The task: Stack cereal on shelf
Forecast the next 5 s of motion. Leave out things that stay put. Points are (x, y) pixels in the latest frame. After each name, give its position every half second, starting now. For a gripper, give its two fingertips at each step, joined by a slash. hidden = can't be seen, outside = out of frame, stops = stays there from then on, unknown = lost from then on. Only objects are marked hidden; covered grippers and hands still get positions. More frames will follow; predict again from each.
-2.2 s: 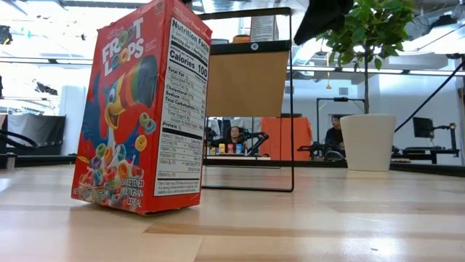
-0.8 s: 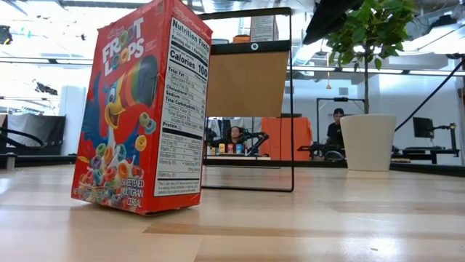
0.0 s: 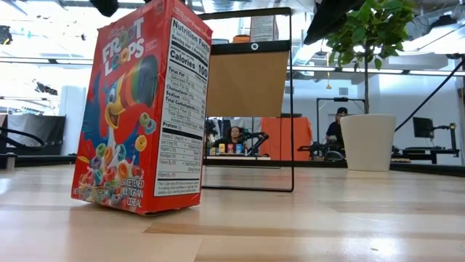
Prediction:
red Froot Loops cereal box: (144, 109) (140, 107) (135, 104) (131, 102) (117, 37) hidden hidden (206, 14) (218, 26) (222, 30) (221, 32)
robot's left gripper: (190, 25)/(129, 7) (181, 36)/(107, 12) (171, 35)/(119, 19) (161, 44)/(122, 32) (156, 30)/(125, 15) outside outside outside (213, 11)/(226, 3) (218, 25)/(235, 17) (213, 8)/outside
robot's right gripper: (309, 37)/(306, 46) (309, 37)/(306, 46) (309, 38)/(306, 46) (309, 38)/(306, 46) (309, 39)/(306, 46) (309, 39)/(306, 45) (306, 42)/(305, 48) (304, 44)/(304, 50) (304, 44)/(304, 50) (305, 45)/(305, 50) (309, 48)/(309, 53)

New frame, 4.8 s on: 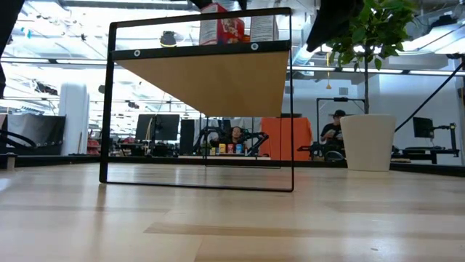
robot's left gripper: (223, 17)/(245, 3) outside (184, 13)/(185, 13) (211, 25)/(211, 25) (223, 22)/(224, 22) (210, 17)/(211, 16) outside outside outside outside outside

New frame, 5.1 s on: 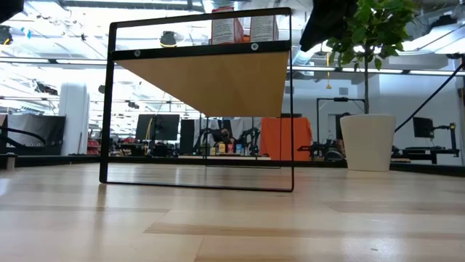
red cereal box: hidden hidden (89, 4) (153, 18) (184, 25) (193, 32) (203, 37) stops
cereal box with white nutrition label: (264, 34) (264, 34) (264, 34) (264, 34) (264, 34) (273, 34) (275, 34) (272, 34) (268, 34) (265, 34) (260, 34)
robot's left gripper: outside outside outside outside (177, 9)/(189, 1) (192, 25)/(205, 18) (198, 26)/(215, 16) (194, 26)/(217, 12) (181, 9)/outside (162, 13)/(183, 1) (168, 10)/outside
robot's right gripper: (301, 47)/(302, 52) (301, 47)/(302, 52) (301, 47)/(302, 52) (301, 47)/(302, 52) (301, 47)/(302, 52) (301, 47)/(302, 52) (301, 47)/(302, 52) (294, 34)/(295, 41) (290, 36)/(291, 41) (280, 58)/(281, 61) (275, 57)/(276, 60)

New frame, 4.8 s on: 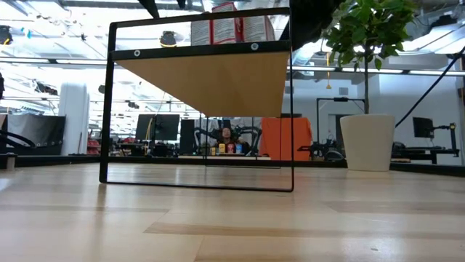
red Froot Loops cereal box: (228, 31) (232, 31) (232, 31) (232, 31) (232, 31) (234, 33) stops
robot's left gripper: (162, 12)/(184, 1) (174, 9)/outside outside outside (231, 8)/(231, 8) (239, 15)/(239, 15) (207, 12)/(207, 12) outside outside (194, 25)/(194, 25) (205, 29)/(205, 29)
robot's right gripper: (276, 55)/(277, 58) (276, 57)/(277, 60) (283, 25)/(284, 30) (285, 28)/(285, 33) (289, 33)/(289, 37) (289, 33)/(289, 37) (288, 32)/(288, 37) outside outside stops

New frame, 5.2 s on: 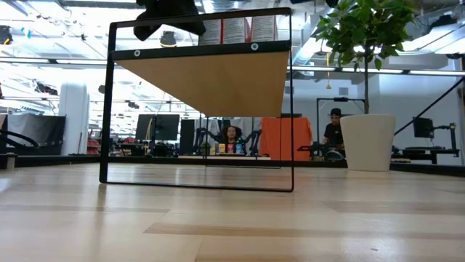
robot's left gripper: (207, 25)/(207, 25) outside outside outside outside (107, 14)/(107, 14) (107, 35)/(107, 35) (105, 53)/(105, 53) stops
robot's right gripper: outside outside outside outside (350, 30)/(347, 38) (353, 55)/(349, 63) (377, 72)/(369, 83) (358, 76)/(354, 84) (359, 85)/(356, 92) stops

